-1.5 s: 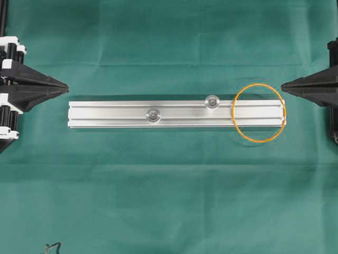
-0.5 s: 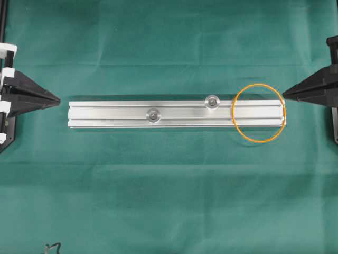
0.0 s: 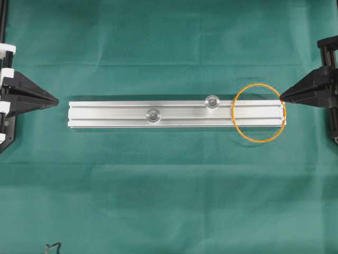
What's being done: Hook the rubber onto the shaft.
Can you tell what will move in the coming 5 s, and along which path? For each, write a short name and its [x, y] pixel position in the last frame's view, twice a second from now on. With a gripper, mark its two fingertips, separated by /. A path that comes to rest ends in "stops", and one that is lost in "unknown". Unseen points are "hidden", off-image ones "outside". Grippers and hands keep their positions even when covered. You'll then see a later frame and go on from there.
robot's right gripper: [282, 102]/[282, 100] [303, 105]/[303, 104] [302, 105]/[302, 104] [301, 109]/[301, 101] [299, 121]/[301, 81] [300, 126]/[301, 87] [295, 131]/[296, 92] [277, 147]/[276, 110] [267, 157]/[265, 121] [261, 162]/[258, 129] [256, 163]/[254, 132]

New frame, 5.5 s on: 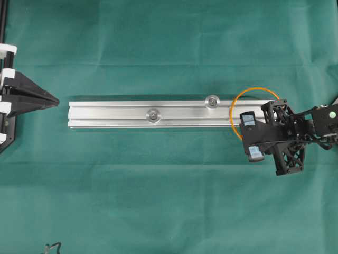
orange rubber ring: [257, 116] [254, 118] [254, 108] [257, 102] [253, 101] [228, 104] [214, 103] [211, 102] [212, 108] [211, 112] [210, 115]
robot's right gripper: [259, 147]/[259, 146] [259, 146]/[259, 144] [264, 136]/[263, 134] [269, 130]/[269, 128] [266, 130]/[266, 128] [239, 134]/[239, 132] [221, 131]/[221, 129] [221, 130]/[221, 128] [222, 133]/[221, 131] [217, 139]/[217, 138] [215, 140]/[215, 138]

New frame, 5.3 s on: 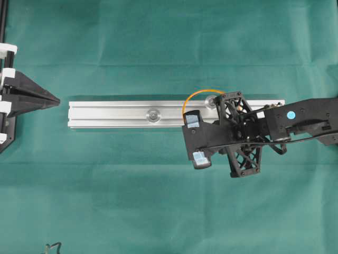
orange rubber ring: [210, 117] [210, 120] [210, 123] [212, 126] [210, 126] [206, 126] [201, 125] [201, 123] [200, 121] [197, 118] [192, 114]
robot's right gripper: [215, 142]/[215, 140] [215, 145]/[215, 143] [216, 150]/[216, 148] [217, 155]/[217, 153] [215, 156]/[215, 154] [197, 159]/[198, 158] [185, 160]/[186, 158] [181, 156]/[183, 155] [183, 153]/[184, 152] [174, 140]/[175, 139] [163, 132]/[165, 131]

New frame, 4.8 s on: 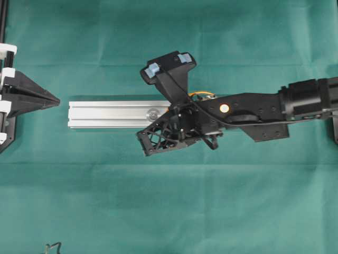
orange rubber ring: [193, 115] [191, 113] [192, 113] [188, 111] [185, 110] [182, 110] [179, 108] [178, 108] stops
robot's right gripper: [166, 134]/[167, 133] [164, 129]/[165, 129] [165, 130]/[167, 130] [164, 126]/[166, 125] [150, 125]/[152, 125] [149, 126]/[151, 126] [143, 124]/[144, 124] [140, 123]/[142, 123] [138, 124]/[140, 124] stops

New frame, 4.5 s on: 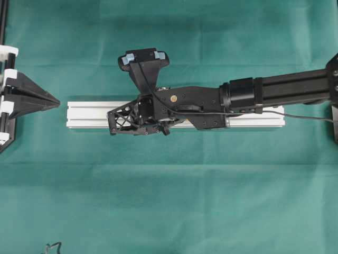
robot's right gripper: [135, 123]/[137, 123] [135, 123]/[137, 123] [136, 124]/[137, 124] [136, 126]/[138, 126] [136, 126]/[138, 126] [139, 131]/[141, 131] [143, 133]/[145, 133] [154, 135]/[156, 135] [157, 134]/[159, 134] [165, 133]/[167, 133] [167, 133]/[169, 133]

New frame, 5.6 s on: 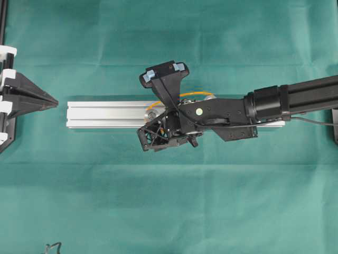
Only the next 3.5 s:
robot's right gripper: [157, 134]/[179, 130] [153, 132]/[181, 126] [151, 132]/[180, 122] [152, 132]/[181, 117] [149, 127]/[181, 112] [148, 126]/[180, 110] [160, 130]/[188, 104] [184, 138]/[205, 105]

